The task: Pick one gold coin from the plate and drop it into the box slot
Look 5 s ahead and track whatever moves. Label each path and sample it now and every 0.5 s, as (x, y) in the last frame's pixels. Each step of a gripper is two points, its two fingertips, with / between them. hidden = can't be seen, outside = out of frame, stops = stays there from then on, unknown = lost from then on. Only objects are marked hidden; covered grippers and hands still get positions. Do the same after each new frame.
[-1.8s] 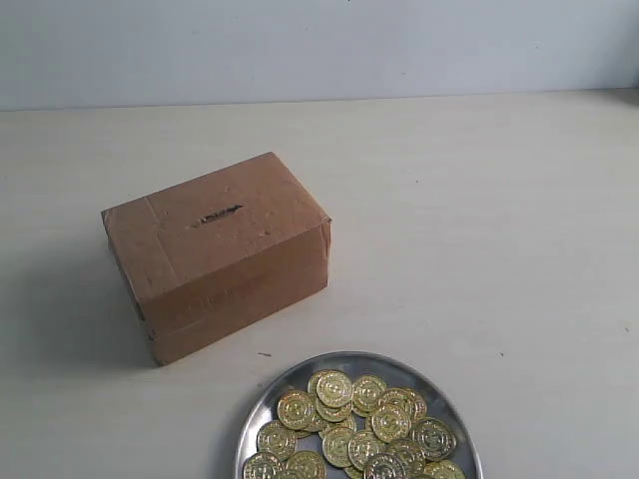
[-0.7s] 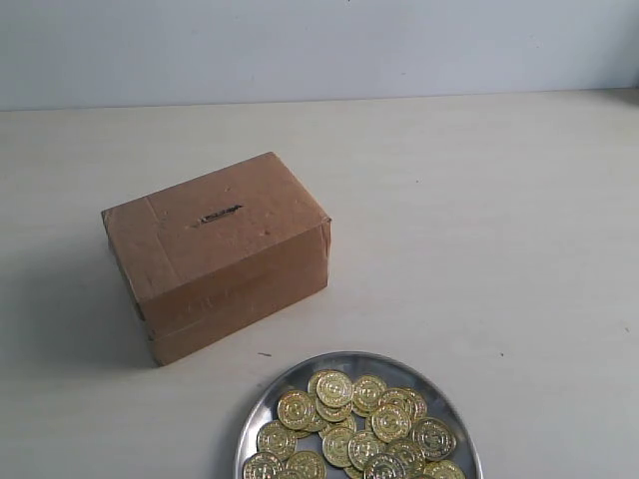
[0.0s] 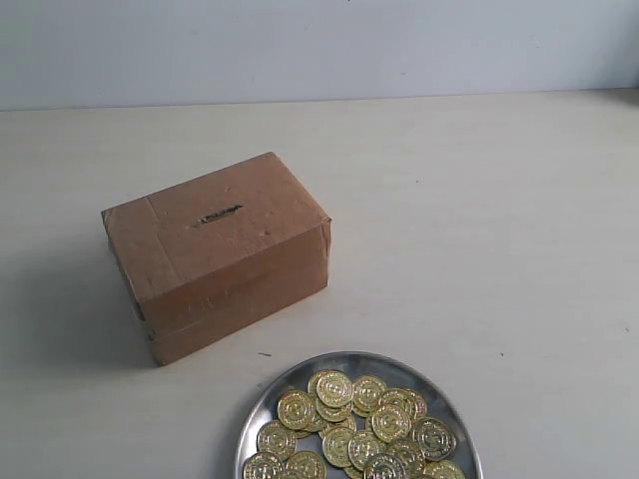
robot's right gripper: outside outside outside (585, 189)/(586, 189) (458, 318)/(458, 317) (427, 472)/(427, 469) outside/(386, 454) outside/(391, 477) outside/(382, 473) outside outside/(351, 475)

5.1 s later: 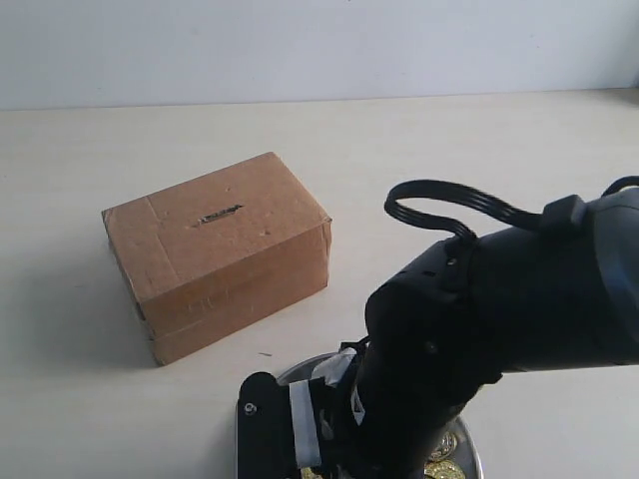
robot's right gripper: outside/(337, 473) outside/(288, 454) outside/(285, 453) outside/(282, 451) outside/(280, 451) outside/(283, 445) outside/(286, 447) outside/(293, 451) outside/(304, 447) outside/(325, 458) outside/(328, 465)

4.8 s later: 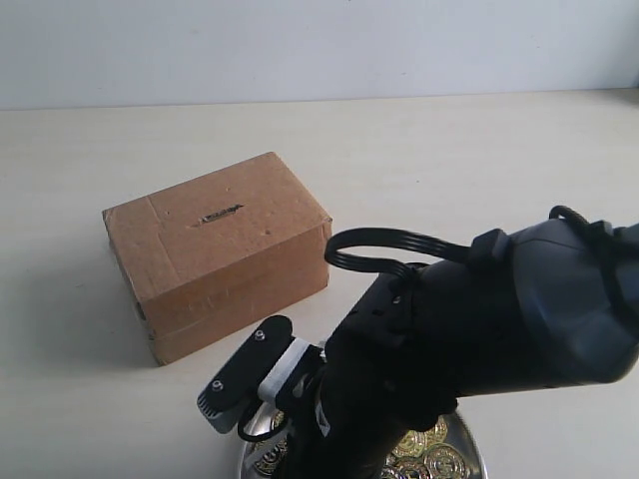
robot's right gripper: outside/(326, 462) outside/(330, 467) outside/(328, 471) outside outside/(315, 477) outside outside/(335, 448) outside/(328, 427) outside/(316, 443) outside/(321, 454) outside/(322, 467)

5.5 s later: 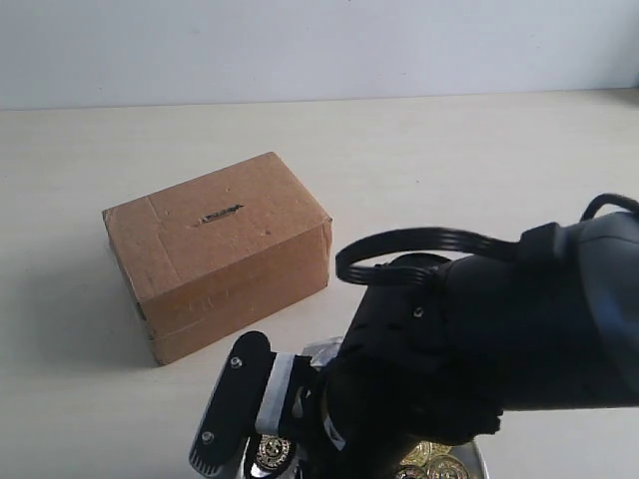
gold coin: hidden hidden hidden hidden (351, 381) (324, 354) (321, 357) hidden hidden hidden hidden
robot's left gripper: outside outside outside outside (39, 313)/(56, 300) (133, 337)/(139, 323) (221, 359)/(234, 350) (272, 356)/(289, 345) (300, 355)/(318, 345) (301, 355)/(321, 345) (305, 353)/(316, 348)
robot's right gripper: outside/(329, 455) outside/(371, 414) outside/(391, 422) (384, 476)/(383, 406) (347, 426)/(348, 358) (318, 395)/(322, 327) (310, 409)/(314, 344) (298, 383)/(304, 321) (293, 379)/(299, 318) stops

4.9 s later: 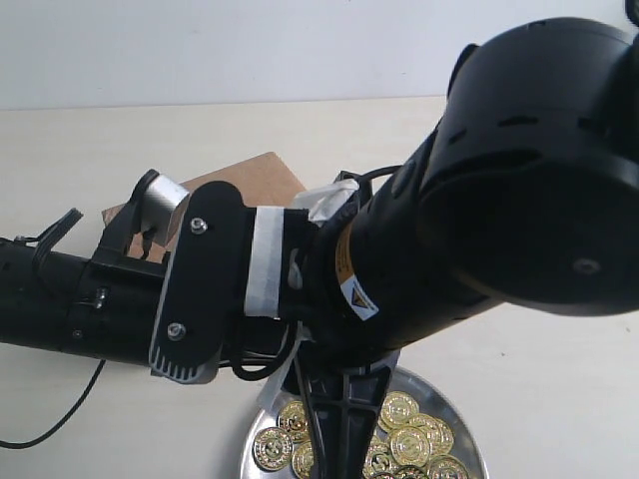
gold coin: hidden hidden hidden (268, 319) (208, 231) (211, 217) (214, 204) (217, 191) (217, 198) (216, 202) hidden
robot's left gripper: (305, 353)/(316, 348) (306, 353)/(317, 348) (312, 349)/(313, 349) (292, 335)/(294, 335) (217, 219)/(219, 220) (207, 154)/(208, 155) (229, 188)/(230, 190) (230, 194)/(231, 195) (232, 201)/(233, 202) (228, 203)/(229, 205) (229, 214)/(230, 215)
robot's right gripper: (292, 379)/(299, 318) (282, 374)/(290, 313) (280, 390)/(301, 287) (356, 359)/(361, 344) (343, 411)/(343, 411) (314, 403)/(314, 403) stops

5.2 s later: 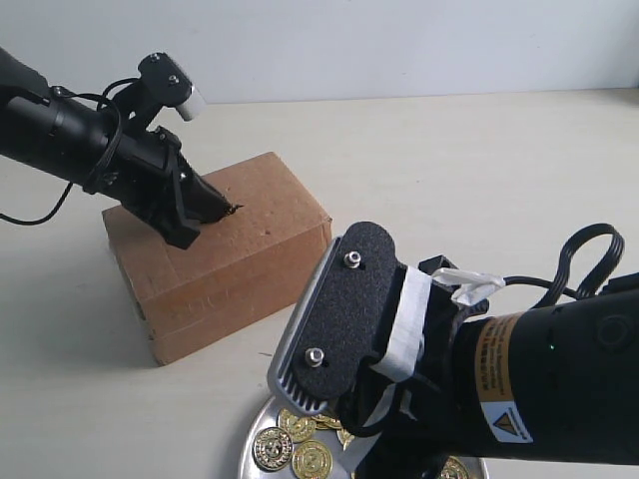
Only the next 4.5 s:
robot's left gripper: (228, 211)/(232, 217) (218, 181)/(236, 207) (163, 13)/(163, 14) outside outside outside outside outside outside outside
robot's right gripper: (313, 402)/(313, 402) (313, 402)/(313, 402) (313, 402)/(313, 402) (313, 402)/(313, 401) (404, 213)/(404, 212) outside stops

